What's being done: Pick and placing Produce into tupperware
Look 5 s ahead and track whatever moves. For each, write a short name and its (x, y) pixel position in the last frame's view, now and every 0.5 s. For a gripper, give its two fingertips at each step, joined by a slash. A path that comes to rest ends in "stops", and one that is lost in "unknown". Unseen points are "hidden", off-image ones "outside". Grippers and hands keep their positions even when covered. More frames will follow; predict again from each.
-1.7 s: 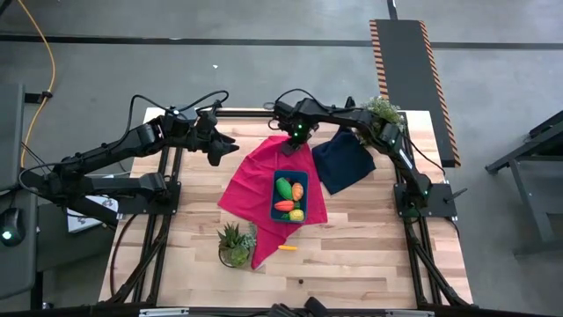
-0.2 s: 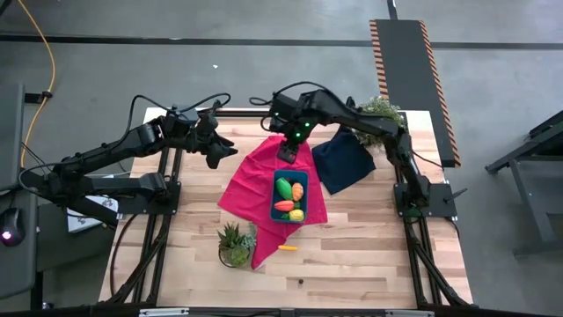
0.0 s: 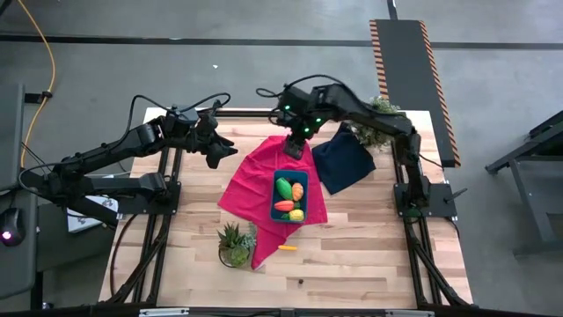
robot's left gripper: (234, 144)/(237, 150) (234, 144)/(237, 150) (233, 145)/(237, 150) (233, 149)/(237, 152) (229, 156)/(233, 159) stops
robot's right gripper: (288, 148)/(290, 141) (302, 140)/(305, 133) (302, 159)/(303, 151) (304, 174)/(304, 165) (303, 178)/(303, 168) (298, 175)/(299, 166) (290, 183)/(291, 174) (282, 190)/(283, 181) (281, 191)/(282, 183) (284, 197)/(285, 189) (287, 201)/(288, 193)

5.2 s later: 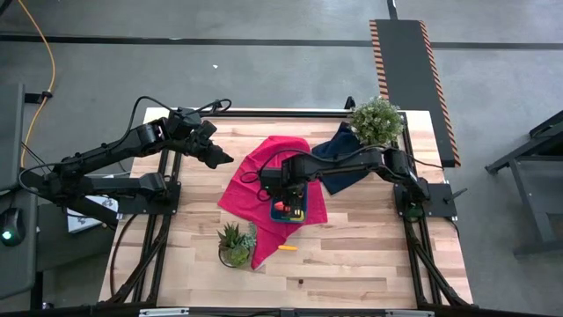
robot's left gripper: (228, 156)/(233, 160) (228, 156)/(233, 159) (228, 156)/(233, 160) (229, 160)/(233, 163) (228, 171)/(229, 173) (226, 178)/(227, 182) (227, 195)/(229, 199) (225, 206)/(226, 211) stops
robot's right gripper: (289, 201)/(290, 193) (288, 202)/(289, 192) (288, 202)/(289, 190) (289, 189)/(293, 177) (288, 208)/(292, 196) (299, 248)/(301, 233) (294, 262)/(296, 248) (286, 261)/(286, 247) (287, 255)/(288, 243) stops

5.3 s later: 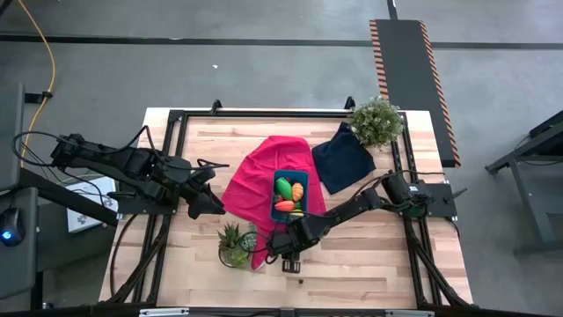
robot's right gripper: (286, 254)/(287, 245) (286, 252)/(287, 247) (287, 250)/(287, 248) (281, 254)/(281, 252) (280, 233)/(280, 231) (284, 209)/(284, 207) (281, 186)/(282, 184) (282, 190)/(282, 188) (286, 193)/(286, 192) stops

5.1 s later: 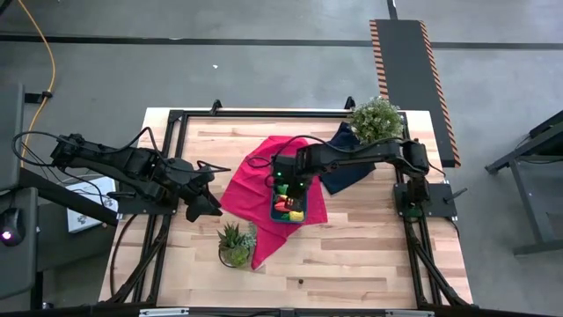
robot's right gripper: (290, 197)/(291, 193) (298, 235)/(298, 229) (302, 265)/(302, 259) (301, 274)/(302, 268) (303, 281)/(305, 276) (300, 286)/(304, 283) (302, 293)/(305, 289) (287, 282)/(290, 276) (294, 284)/(294, 278) (293, 286)/(293, 280) (303, 289)/(304, 284)

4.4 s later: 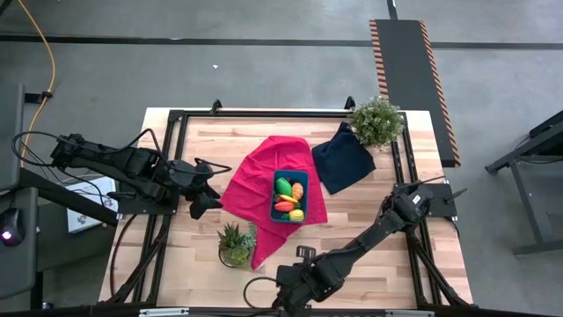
robot's right gripper: (296, 286)/(296, 279) (300, 291)/(301, 285) (301, 286)/(303, 281) (301, 286)/(303, 280) (296, 278)/(298, 273) (294, 279)/(296, 272) (294, 280)/(297, 271) (295, 278)/(298, 272) (296, 276)/(297, 274) (290, 272)/(291, 270) (283, 250)/(284, 247)

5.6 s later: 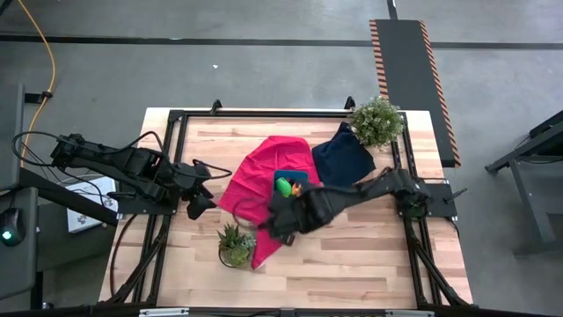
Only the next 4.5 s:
robot's left gripper: (213, 198)/(216, 206) (211, 198)/(214, 206) (210, 199)/(213, 207) (212, 197)/(215, 206) (213, 198)/(216, 206) (216, 200)/(218, 208) (233, 193)/(233, 202) (238, 189)/(231, 201) (215, 179)/(207, 194) (186, 166)/(178, 181)
robot's right gripper: (285, 212)/(286, 209) (280, 183)/(281, 181) (279, 195)/(280, 193) (288, 196)/(289, 194) (289, 197)/(290, 192) (283, 205)/(283, 199) (288, 201)/(288, 195) (292, 197)/(291, 191) (287, 194)/(287, 189) (281, 190)/(280, 185)

